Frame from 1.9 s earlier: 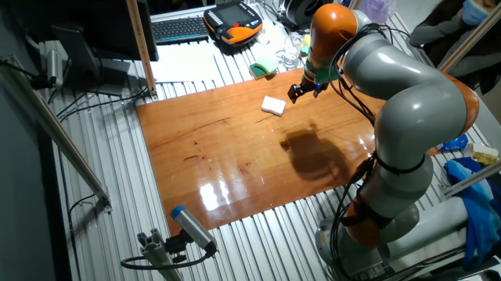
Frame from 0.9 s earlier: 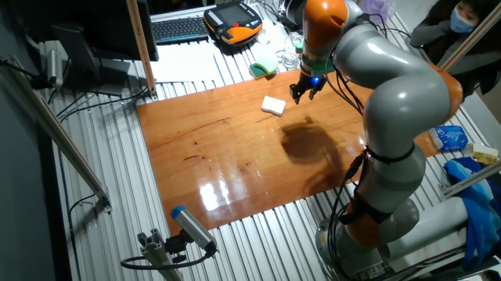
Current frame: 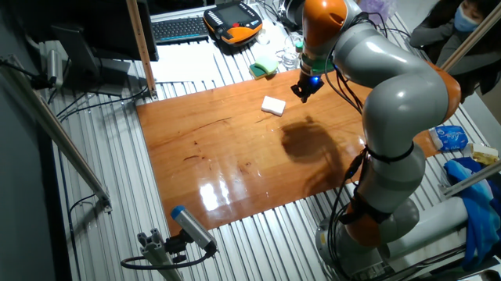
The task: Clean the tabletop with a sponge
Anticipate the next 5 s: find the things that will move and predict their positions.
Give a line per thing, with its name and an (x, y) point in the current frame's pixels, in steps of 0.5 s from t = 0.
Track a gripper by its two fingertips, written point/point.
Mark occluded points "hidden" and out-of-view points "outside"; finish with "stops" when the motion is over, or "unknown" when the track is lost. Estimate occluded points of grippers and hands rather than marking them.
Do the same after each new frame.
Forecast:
gripper: (302, 100)/(303, 100) (302, 100)/(302, 100) (302, 100)/(302, 100) (302, 100)/(302, 100) (302, 100)/(302, 100) (302, 100)/(302, 100) (292, 96)/(295, 96) (279, 92)/(289, 92) (275, 96)/(286, 96) stops

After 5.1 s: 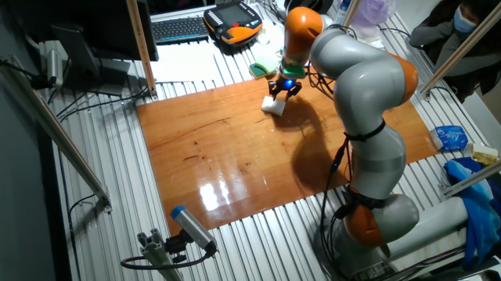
white sponge: (273, 106) (273, 106) (273, 106) (273, 106) (273, 106) (270, 112) (270, 116) (270, 121) (272, 125) (274, 124) (275, 122)
gripper: (273, 99)/(284, 99) (269, 101)/(279, 102) (267, 103)/(277, 105) (267, 104)/(276, 105) (270, 105)/(272, 106) (268, 111)/(270, 112) (267, 117)/(269, 117) (266, 121)/(270, 122) (267, 125)/(274, 125) (267, 122)/(278, 123) (268, 119)/(279, 119)

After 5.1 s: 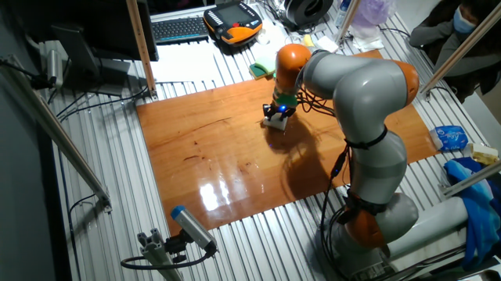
white sponge: (276, 121) (277, 117) (276, 119) (275, 126) (275, 129) (275, 133) (275, 133) (275, 133) (275, 134) stops
gripper: (269, 118)/(280, 118) (270, 112)/(280, 112) (268, 118)/(279, 119) (267, 123)/(278, 124) (267, 127)/(277, 128) (268, 130)/(278, 131) (269, 130)/(279, 130) (268, 130)/(279, 130) (268, 130)/(279, 130) (268, 131)/(279, 131) (269, 135)/(280, 135)

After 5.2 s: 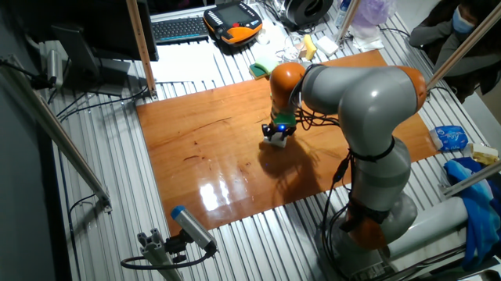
white sponge: (276, 138) (278, 139) (282, 136) (282, 132) (281, 129) (280, 128) (279, 128) (279, 128) stops
gripper: (270, 138)/(281, 137) (272, 139)/(283, 138) (277, 136)/(288, 135) (277, 128)/(288, 128) (274, 125)/(284, 125) (271, 122)/(281, 122) (273, 122)/(284, 121) (274, 127)/(285, 126) (275, 129)/(282, 128) (272, 126)/(279, 126) (271, 125)/(277, 124)

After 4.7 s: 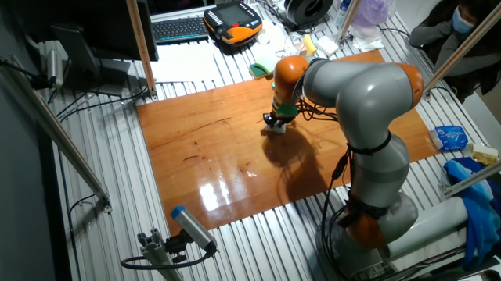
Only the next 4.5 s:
white sponge: (276, 126) (276, 126) (276, 125) (276, 123) (279, 118) stops
gripper: (271, 125)/(278, 125) (271, 124)/(278, 124) (273, 124)/(277, 124) (275, 123)/(277, 123) (279, 118)/(281, 117) (280, 116)/(285, 114) (275, 117)/(285, 114) (275, 121)/(282, 120) (281, 122)/(281, 122) (282, 123)/(282, 123)

